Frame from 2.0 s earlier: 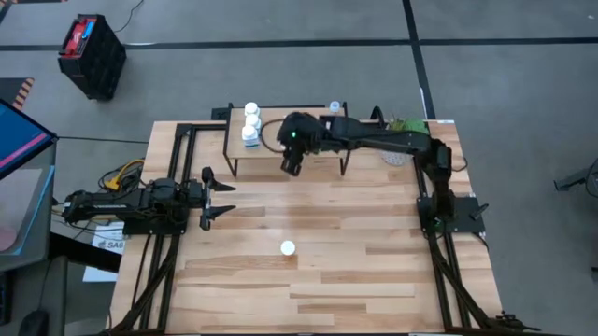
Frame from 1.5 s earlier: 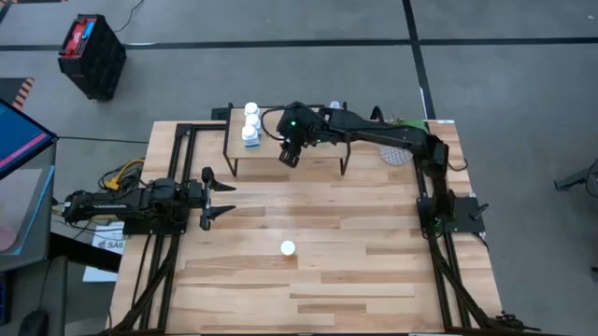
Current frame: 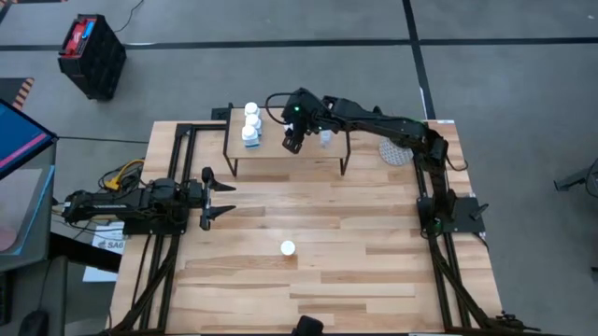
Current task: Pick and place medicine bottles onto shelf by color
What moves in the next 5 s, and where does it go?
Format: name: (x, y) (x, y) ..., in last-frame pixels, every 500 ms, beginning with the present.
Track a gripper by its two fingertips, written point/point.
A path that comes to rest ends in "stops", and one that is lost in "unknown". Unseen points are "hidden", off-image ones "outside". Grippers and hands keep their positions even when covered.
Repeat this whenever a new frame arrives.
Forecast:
robot's right gripper: (285, 132)/(292, 120) (286, 134)/(293, 122) (284, 136)/(291, 123) (284, 136)/(291, 123) (283, 137)/(290, 123) (281, 138)/(288, 123) (277, 132)/(287, 112) (280, 137)/(292, 118) (300, 172)/(307, 150) (318, 194)/(320, 171) (322, 204)/(322, 181)

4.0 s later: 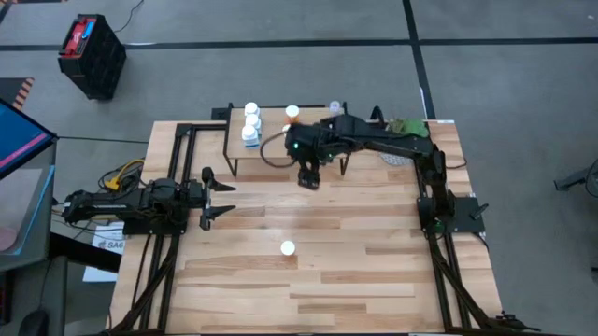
orange pill bottle with white cap: (288, 248) (288, 248) (288, 248) (288, 248) (288, 248) (288, 248) hidden hidden hidden (288, 248) (274, 252)
robot's right gripper: (300, 172)/(307, 150) (318, 194)/(320, 171) (322, 204)/(322, 181) (353, 220)/(354, 196) (315, 247)/(313, 223) (287, 254)/(285, 232) (284, 261)/(284, 239) (286, 260)/(286, 238) (288, 260)/(287, 239) (287, 256)/(287, 235) (283, 258)/(283, 238)

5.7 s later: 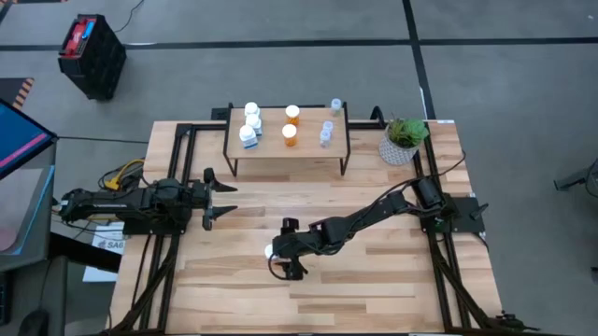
orange pill bottle with white cap: (272, 252) (272, 252) (272, 250) (271, 247) (271, 245) (271, 242) hidden hidden hidden hidden (289, 143)
robot's right gripper: (274, 264)/(274, 243) (270, 262)/(270, 241) (270, 260)/(270, 239) (270, 255)/(269, 235) (269, 251)/(269, 234) (268, 245)/(269, 233) (268, 241)/(268, 228) (267, 219)/(268, 206) (270, 180)/(272, 167) (278, 150)/(282, 138) (284, 144)/(288, 133)

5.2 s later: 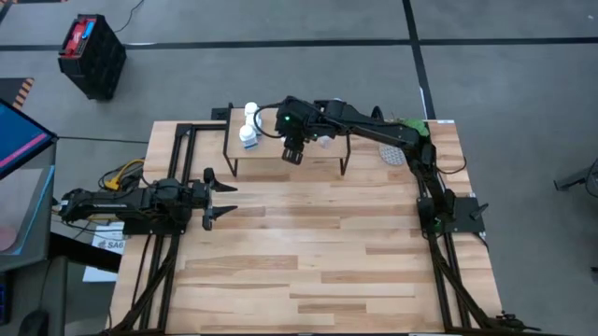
robot's right gripper: (285, 142)/(289, 130) (284, 143)/(288, 130) (284, 144)/(290, 128) (286, 142)/(292, 126) (309, 155)/(312, 137) (334, 171)/(335, 153) (358, 191)/(360, 174) (365, 204)/(363, 185) (378, 200)/(376, 182) (381, 200)/(380, 182) (376, 203)/(375, 185)

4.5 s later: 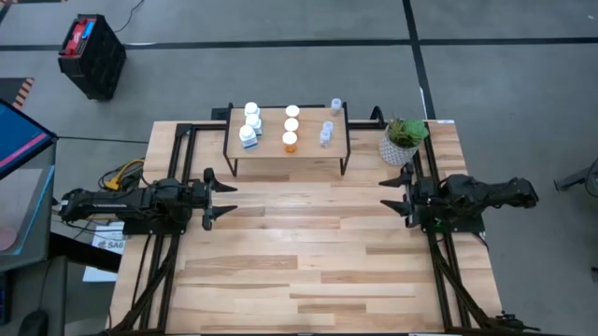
robot's right gripper: (381, 200)/(380, 182) (376, 203)/(375, 185) (374, 205)/(374, 187) (375, 205)/(373, 189) (375, 205)/(374, 189) (375, 205)/(374, 189) (376, 203)/(374, 187) (394, 172)/(396, 154) (376, 89)/(392, 79) (344, 91)/(355, 83) (347, 91)/(353, 87)

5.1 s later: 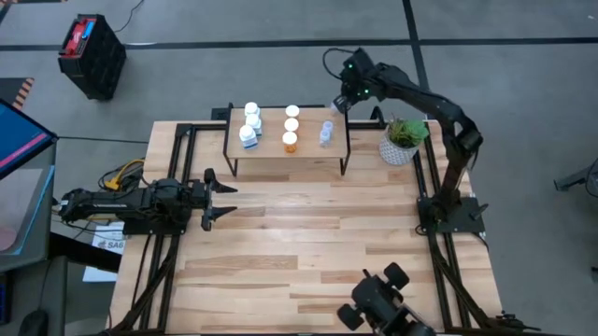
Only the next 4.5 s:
robot's left gripper: (238, 192)/(238, 207) (238, 192)/(238, 207) (238, 192)/(238, 207) (238, 192)/(238, 207) (238, 192)/(238, 207) (238, 192)/(238, 207) (238, 192)/(238, 207) (238, 192)/(238, 207) (238, 192)/(238, 207) (225, 163)/(231, 176)
robot's right gripper: (346, 94)/(351, 91) (340, 95)/(344, 92) (335, 101)/(339, 98) (329, 107)/(332, 103) (328, 109)/(331, 105) (332, 115)/(335, 111) (333, 126)/(336, 122) (330, 131)/(333, 127) (336, 123)/(339, 119) (346, 120)/(349, 115)

